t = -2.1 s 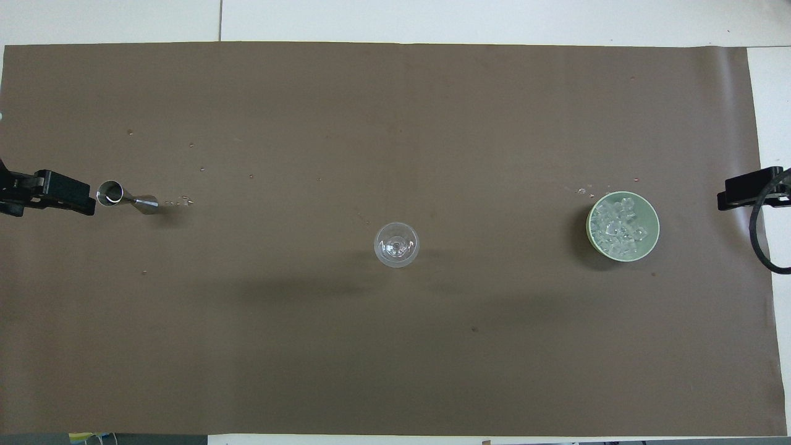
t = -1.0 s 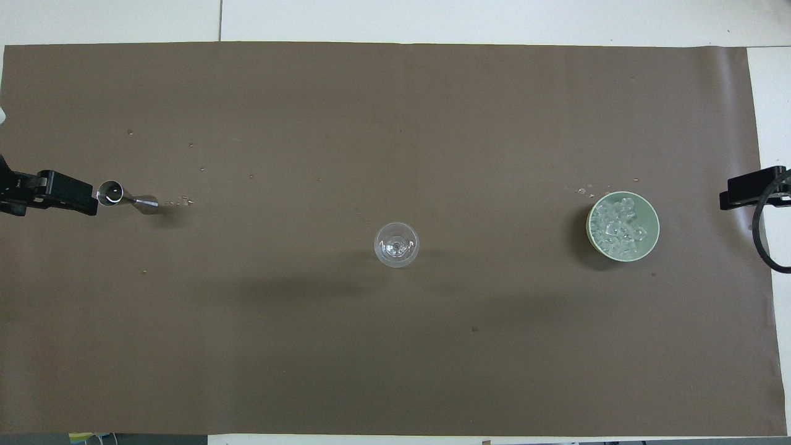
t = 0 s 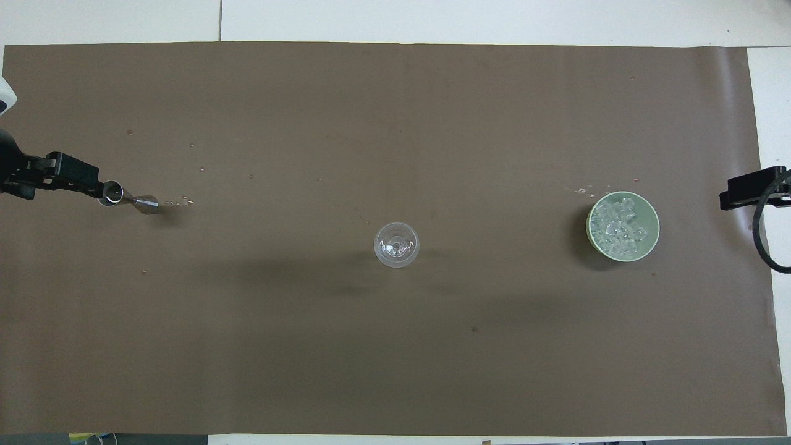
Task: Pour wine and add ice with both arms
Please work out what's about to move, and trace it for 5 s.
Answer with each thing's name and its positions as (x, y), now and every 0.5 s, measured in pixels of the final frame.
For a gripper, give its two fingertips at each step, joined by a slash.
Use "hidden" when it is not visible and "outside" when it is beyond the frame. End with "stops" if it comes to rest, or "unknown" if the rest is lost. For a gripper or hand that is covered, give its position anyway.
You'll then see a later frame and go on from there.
robot's left gripper: (95, 191)/(31, 193) (73, 161)/(17, 180) (71, 151)/(37, 194) (68, 141)/(51, 187) (64, 157)/(62, 200) (78, 183)/(82, 226) (93, 191)/(107, 231) (113, 200)/(134, 236) (119, 187)/(143, 222) (125, 185)/(148, 219) (131, 190)/(141, 204)

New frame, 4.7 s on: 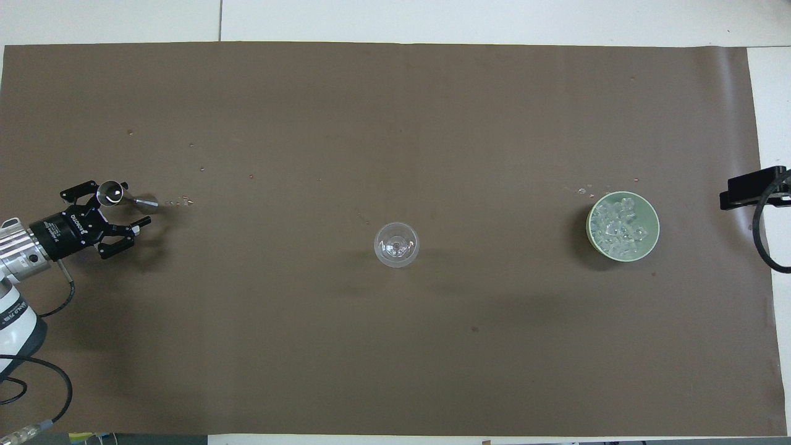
steel jigger: (127, 198) (115, 186) (104, 176) (153, 181) (237, 201) (304, 221) (346, 228) (369, 235) (372, 246) stops
robot's left gripper: (124, 185)/(147, 217) (131, 192)/(137, 200) (110, 168)/(117, 177) (162, 175)/(167, 186) (247, 202)/(250, 214) (310, 217)/(313, 229) (336, 224)/(338, 236) (358, 227)/(359, 239) (355, 235)/(355, 248) (345, 232)/(344, 245) (343, 234)/(341, 246)

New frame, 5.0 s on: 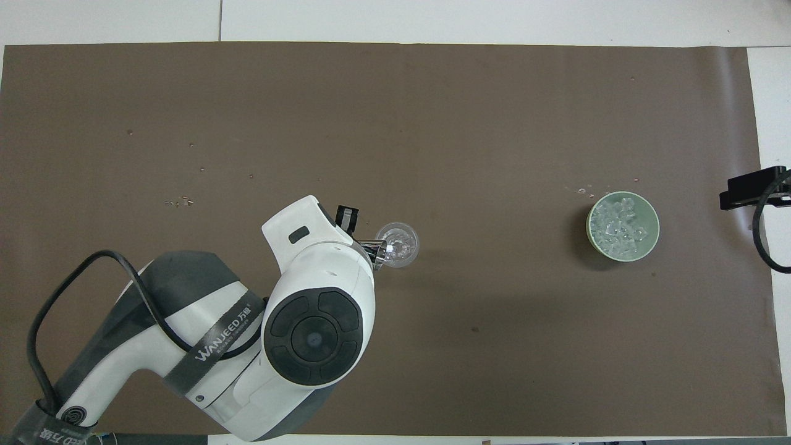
steel jigger: (368, 248) (375, 246) (379, 244) (379, 240) (358, 220) (306, 191) (231, 174) (176, 175) (156, 175) (148, 182) (143, 187)
robot's left gripper: (343, 234)/(341, 247) (345, 226)/(342, 238) (349, 222)/(346, 234) (353, 227)/(349, 239) (340, 218)/(339, 231) (300, 187)/(303, 199) (224, 173)/(226, 184) (170, 173)/(173, 184) (162, 173)/(166, 183) (159, 174)/(162, 183) (152, 182)/(155, 191)
robot's right gripper: outside/(728, 201) outside/(728, 201) outside/(727, 201) (763, 200)/(697, 199) (693, 212)/(640, 219) (664, 209)/(618, 223) (648, 208)/(611, 224) (630, 212)/(607, 230) (625, 221)/(609, 240) stops

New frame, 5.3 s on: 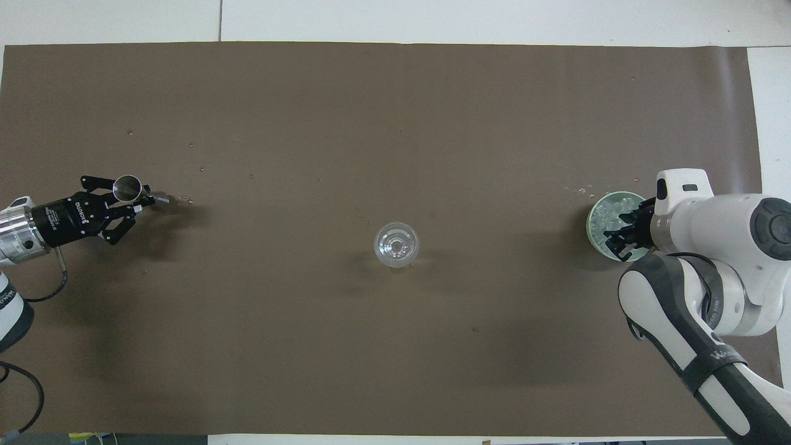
clear ice cube: (609, 239) (609, 239) (609, 239) (609, 239) (610, 238) (609, 219) (603, 199) hidden hidden hidden hidden
robot's left gripper: (147, 188)/(151, 197) (148, 197)/(152, 206) (144, 193)/(154, 215) (127, 191)/(141, 233) (92, 193)/(95, 238) (66, 159)/(52, 207) (109, 142)/(74, 186) (111, 148)/(57, 177) (75, 165)/(11, 180) (86, 189)/(22, 193) (90, 196)/(27, 198)
robot's right gripper: (623, 218)/(609, 233) (622, 220)/(609, 234) (621, 223)/(609, 236) (620, 224)/(610, 235) (619, 224)/(609, 235) (639, 207)/(628, 219) (601, 195)/(584, 204) (490, 211)/(469, 215) (419, 224)/(400, 226) (408, 232)/(389, 234) (413, 241)/(395, 243)

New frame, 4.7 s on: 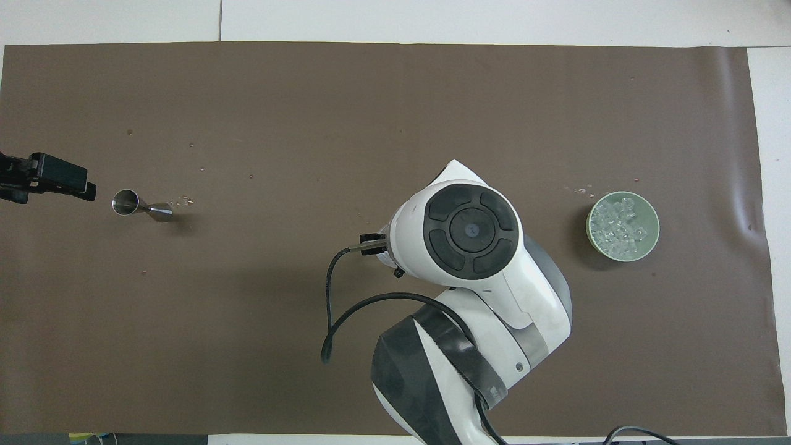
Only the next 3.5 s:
robot's right gripper: (413, 239)/(394, 241) (413, 242)/(393, 244) (413, 243)/(384, 245) (533, 188)/(482, 184) (728, 203)/(658, 196) outside/(741, 219) outside/(746, 221) outside/(748, 219)

